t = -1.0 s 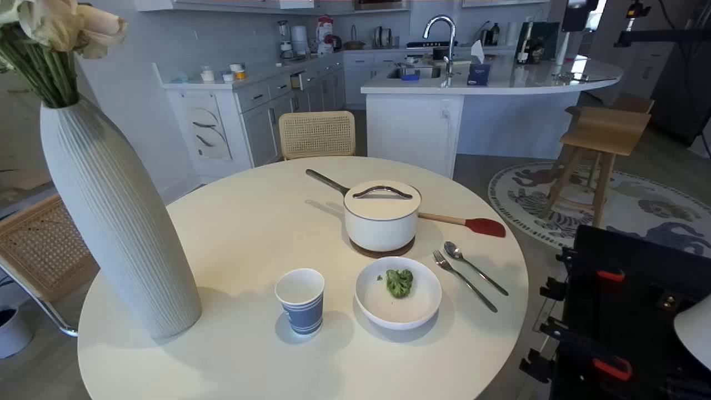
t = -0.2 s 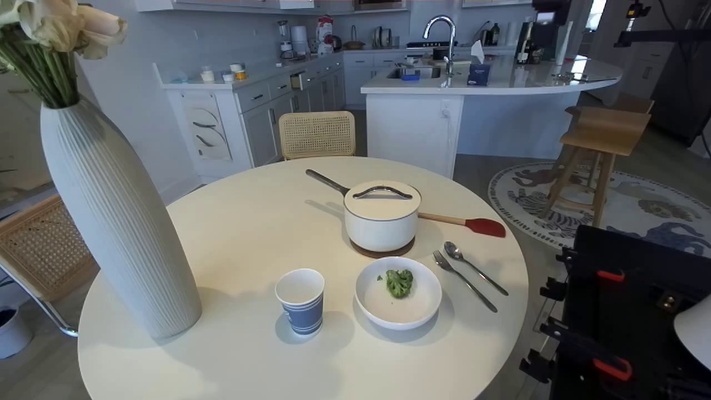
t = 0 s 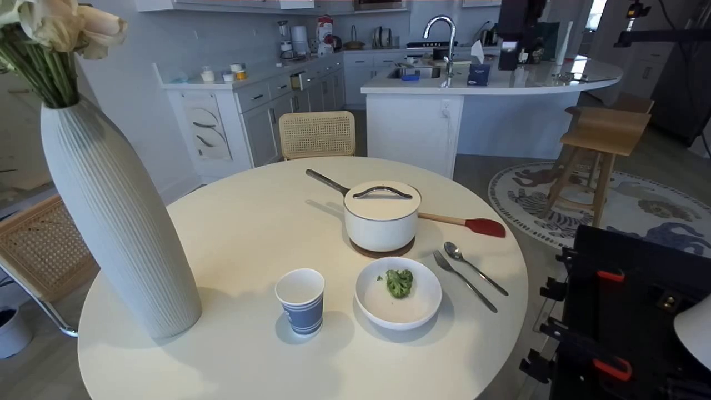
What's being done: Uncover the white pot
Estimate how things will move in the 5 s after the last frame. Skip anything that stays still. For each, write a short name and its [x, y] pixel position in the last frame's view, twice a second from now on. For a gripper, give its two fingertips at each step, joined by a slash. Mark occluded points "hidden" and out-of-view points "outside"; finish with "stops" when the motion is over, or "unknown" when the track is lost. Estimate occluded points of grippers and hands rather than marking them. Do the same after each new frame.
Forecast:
gripper: [521, 47]/[508, 66] [463, 98]/[456, 117] [426, 121]/[424, 138] [405, 145]/[404, 161] [394, 158]/[394, 175] [388, 168]/[388, 185] [383, 177]/[381, 194] [378, 185]/[377, 198] [376, 190]/[375, 195] [375, 190]/[374, 194] [372, 178]/[371, 183]

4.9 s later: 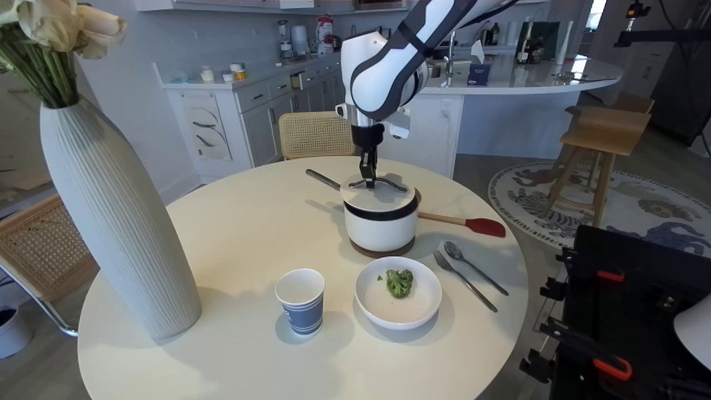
cream pot lid: [378, 191] [394, 179] [409, 167] [418, 164] [414, 173] [405, 182] [398, 187] [397, 191] stops
gripper: [372, 182]/[371, 187] [383, 170]/[382, 174] [406, 156]/[404, 160] [416, 153]/[414, 156] [412, 164]/[409, 168] [404, 174]/[400, 177] [396, 178]/[393, 181] [396, 182]/[392, 186] [398, 174]/[389, 181] [392, 154]/[377, 165] [376, 134]/[361, 145]

